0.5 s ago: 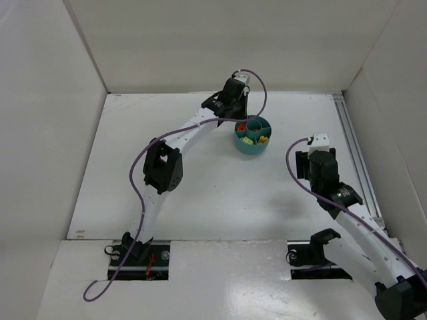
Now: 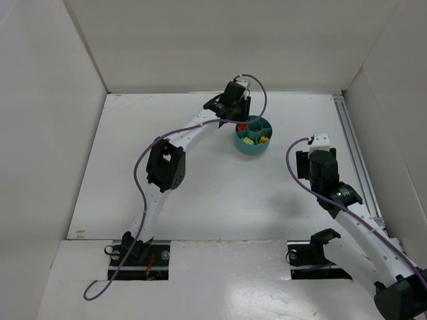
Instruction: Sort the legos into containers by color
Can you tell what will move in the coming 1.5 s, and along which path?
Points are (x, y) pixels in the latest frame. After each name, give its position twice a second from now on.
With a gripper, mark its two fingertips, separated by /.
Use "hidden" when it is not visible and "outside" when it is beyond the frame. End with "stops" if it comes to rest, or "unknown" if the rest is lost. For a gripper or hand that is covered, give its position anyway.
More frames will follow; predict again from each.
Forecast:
robot's left gripper: (242, 119)/(248, 120) (235, 114)/(247, 116) (175, 150)/(199, 144) (164, 178)/(186, 168)
robot's right gripper: (304, 163)/(323, 162) (303, 163)/(323, 161) (294, 168)/(318, 164) (291, 173)/(314, 168)

